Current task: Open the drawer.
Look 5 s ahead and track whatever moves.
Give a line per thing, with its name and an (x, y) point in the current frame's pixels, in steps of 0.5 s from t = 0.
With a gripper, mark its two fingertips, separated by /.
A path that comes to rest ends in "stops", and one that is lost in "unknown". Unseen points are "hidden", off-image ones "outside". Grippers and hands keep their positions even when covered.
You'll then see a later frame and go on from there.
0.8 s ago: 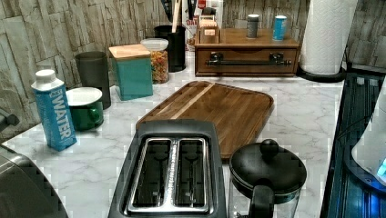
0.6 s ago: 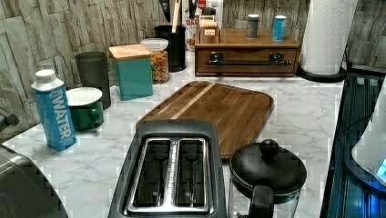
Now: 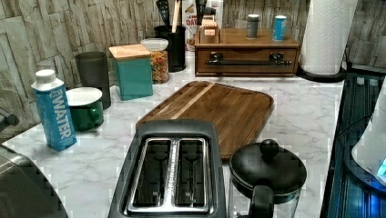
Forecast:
robot gripper: (168, 25)/(200, 24) (183, 40)/(207, 40) (197, 41)/(214, 43) (211, 41)/(221, 47) (224, 39)/(230, 47) (236, 34)/(240, 44) (240, 41)/(242, 52) (241, 51)/(243, 62) (239, 60)/(242, 72) (238, 63)/(241, 75) (244, 71)/(249, 83)

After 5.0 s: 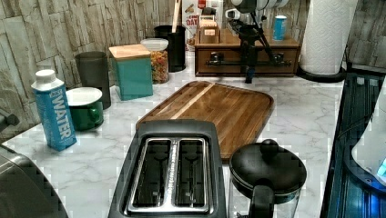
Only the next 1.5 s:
wooden drawer with black handle: (247, 61) (248, 62) (249, 66) (252, 72)
robot gripper: (244, 71)/(249, 83) (249, 72)/(254, 83) (253, 76)/(257, 87) (249, 86)/(251, 98)

